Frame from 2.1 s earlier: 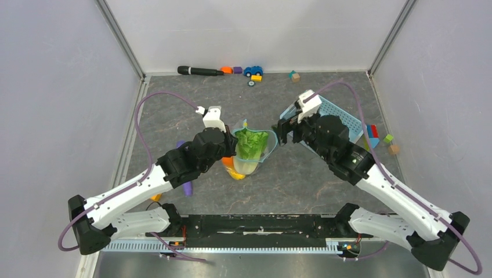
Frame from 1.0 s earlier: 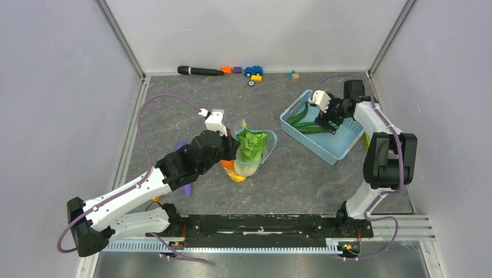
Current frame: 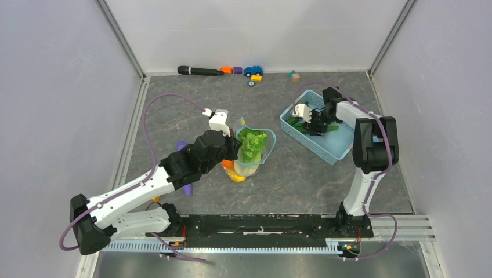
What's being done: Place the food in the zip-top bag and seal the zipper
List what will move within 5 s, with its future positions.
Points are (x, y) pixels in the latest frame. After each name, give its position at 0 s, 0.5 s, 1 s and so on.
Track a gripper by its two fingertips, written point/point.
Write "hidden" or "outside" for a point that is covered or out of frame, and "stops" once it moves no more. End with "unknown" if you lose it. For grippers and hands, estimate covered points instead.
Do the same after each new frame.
green cucumber: (318, 129) (320, 131) (323, 119) (313, 106) (288, 110) (268, 124) (260, 133) (259, 138) (259, 144) (262, 140) (257, 143)
robot's left gripper: (241, 142)/(241, 142) (240, 142)/(240, 142) (239, 143)/(239, 143) (235, 144)/(235, 144) (234, 143)/(234, 143) (233, 144)/(233, 144) (231, 145)/(231, 145) stops
robot's right gripper: (311, 134)/(311, 128) (313, 136)/(313, 131) (325, 123)/(326, 117) (321, 103)/(325, 97) (280, 119)/(285, 114) (262, 136)/(265, 130) (256, 141)/(260, 135) (254, 147)/(259, 140) (253, 147)/(262, 138) (252, 132)/(259, 127) (246, 135)/(250, 132)

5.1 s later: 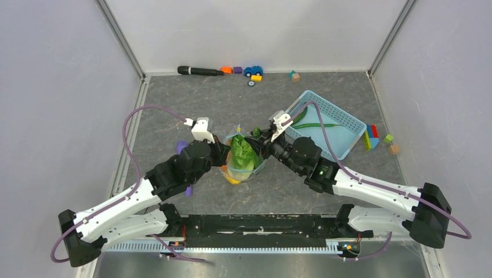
clear zip-top bag with toy food: (243, 156) (242, 158) (241, 158) (241, 159) (240, 158) (240, 157) (239, 158) (238, 158) (237, 158) (234, 160) (232, 162)
green cucumber: (256, 143) (256, 152) (252, 155) (251, 156) (250, 155) (250, 155) (250, 156) (251, 156) (250, 155) hidden (243, 166)
robot's right gripper: (245, 137)/(249, 133) (247, 149)/(250, 146) (242, 156)/(245, 152) (239, 164)/(244, 155) (243, 153)/(251, 141) (245, 147)/(247, 145) (248, 144)/(250, 142) (252, 137)/(254, 135) (259, 133)/(262, 132) (245, 138)/(247, 136) (226, 145)/(228, 142)

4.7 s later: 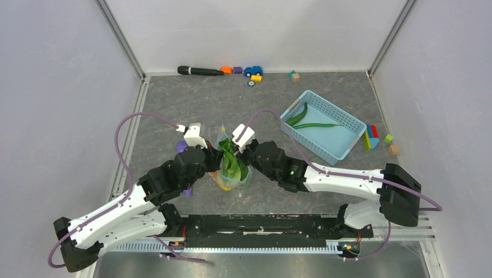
long thin green bean: (317, 125) (317, 125) (317, 125) (317, 125) (317, 125) (317, 125) (317, 125) (317, 125) (317, 124) (317, 116) (315, 114)
curved dark green pepper: (299, 115) (299, 115) (299, 115) (299, 115) (299, 115) (299, 115) (299, 115) (299, 115) (305, 106) stops
robot's right gripper: (231, 145)/(233, 143) (225, 142)/(227, 140) (230, 150)/(241, 136) (244, 144)/(263, 126) (293, 126)/(317, 122) (313, 109)/(333, 102) (307, 123)/(321, 113) (310, 128)/(317, 121) (317, 123)/(317, 123) (318, 115)/(318, 115) (317, 119)/(317, 119)

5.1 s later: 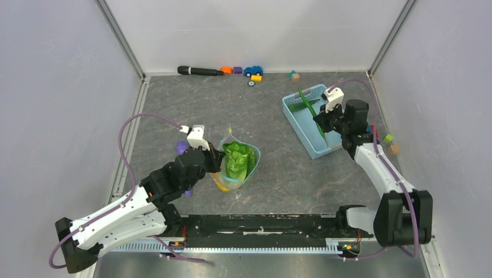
clear zip-top bag with toy food: (237, 163) (237, 163) (241, 153) (247, 152) (251, 154) (255, 157) (259, 150) (259, 141) (259, 137) (259, 139) (258, 144)
long thin green bean: (314, 114) (282, 115) (275, 124) (276, 161) (273, 173) (268, 169) (263, 155) (258, 140) (257, 132) (257, 135) (254, 143)
robot's left gripper: (223, 152)/(223, 152) (225, 150)/(225, 150) (228, 132)/(228, 132) (240, 130)/(240, 130) (251, 141)/(251, 141) (256, 147)/(256, 147) (258, 151)/(258, 151) (260, 153)/(260, 153) (258, 154)/(258, 154) (257, 155)/(257, 155) (251, 150)/(251, 150)
robot's right gripper: (315, 117)/(315, 117) (286, 116)/(286, 116) (279, 127)/(279, 127) (278, 167)/(278, 167) (279, 183)/(279, 183) (266, 168)/(266, 168) (260, 149)/(260, 149) (259, 141)/(259, 141) (259, 135)/(259, 135) (259, 134)/(259, 134) (254, 138)/(262, 138)

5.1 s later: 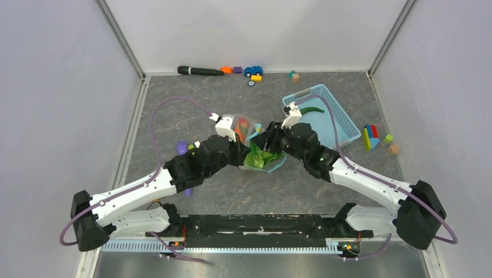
clear zip-top bag with toy food: (258, 144) (254, 154) (252, 156) (252, 156) (255, 165) (251, 158) (250, 157) (249, 157) stops
curved dark green pepper: (309, 111) (309, 111) (308, 111) (308, 111) (308, 111) (308, 111) (308, 112) (310, 117) (318, 110) (292, 110) (263, 136)
robot's left gripper: (250, 149)/(250, 149) (246, 146)/(246, 146) (244, 145)/(244, 145) (243, 137)/(243, 137) (250, 145)/(250, 145) (238, 138)/(238, 138) (235, 140)/(235, 140) (234, 139)/(234, 139) (229, 139)/(229, 139) stops
robot's right gripper: (253, 138)/(262, 137) (257, 146)/(266, 140) (279, 136)/(300, 128) (311, 109)/(333, 108) (316, 112)/(328, 95) (309, 116)/(316, 100) (305, 119)/(310, 104) (310, 119)/(310, 117) (321, 114)/(323, 111) (286, 106)/(288, 103) (257, 149)/(259, 146)

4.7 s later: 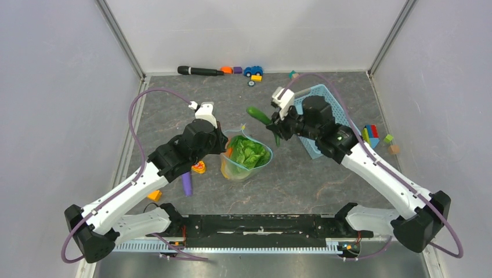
clear zip-top bag with toy food: (245, 155) (247, 158) (246, 162) (244, 160) (247, 158) (248, 161) (244, 165) (245, 164) stops
curved dark green pepper: (266, 123) (261, 149) (260, 154) (257, 151) (258, 145) (258, 144) (256, 146) (258, 146) stops
robot's left gripper: (226, 138)/(226, 138) (233, 140)/(233, 140) (246, 147)/(246, 147) (250, 148)/(250, 148) (250, 150)/(250, 150) (248, 148)/(248, 148) (246, 152)/(246, 152) stops
robot's right gripper: (267, 125)/(270, 122) (256, 157)/(258, 154) (259, 155)/(262, 153) (256, 151)/(259, 149) (256, 140)/(260, 135) (245, 139)/(251, 130) (244, 151)/(255, 135) (264, 164)/(279, 149) (274, 162)/(286, 155) stops

